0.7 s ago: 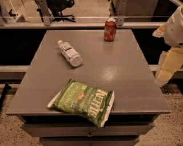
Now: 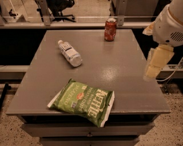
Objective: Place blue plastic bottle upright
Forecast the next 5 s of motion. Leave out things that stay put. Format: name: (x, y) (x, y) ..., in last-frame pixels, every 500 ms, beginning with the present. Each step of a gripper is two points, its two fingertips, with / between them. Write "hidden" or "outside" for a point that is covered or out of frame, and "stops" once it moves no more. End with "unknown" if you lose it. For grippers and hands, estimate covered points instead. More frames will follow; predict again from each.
clear plastic water bottle: (70, 54) (70, 54) (70, 54) (70, 54) (70, 54) (70, 54) (70, 54) (71, 53) (72, 52) (76, 47) (81, 42)
robot gripper with yellow fingers: (147, 79)/(144, 33) (114, 67)/(118, 29) (81, 56)/(92, 25) (58, 55)/(74, 28) (48, 55)/(69, 32) (47, 55)/(71, 35) (52, 56)/(76, 38) (58, 56)/(76, 42) (63, 56)/(75, 46) (69, 51)/(77, 41) (73, 44)/(80, 37)

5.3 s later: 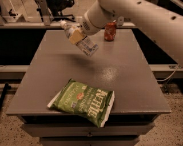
clear plastic water bottle: (80, 39) (83, 35) (89, 35) (98, 37) (106, 39) (109, 41) (111, 44) (113, 48) (115, 50) (118, 51) (117, 50)
robot gripper with yellow fingers: (71, 42)/(78, 35) (74, 36)/(79, 31) (81, 36)/(86, 30) (90, 38)/(95, 32) (99, 41)/(104, 34) (102, 43)/(107, 37) (105, 47)/(109, 40) (107, 50)/(112, 43) (110, 53)/(114, 46) (115, 62)/(120, 42) (120, 66)/(125, 40)

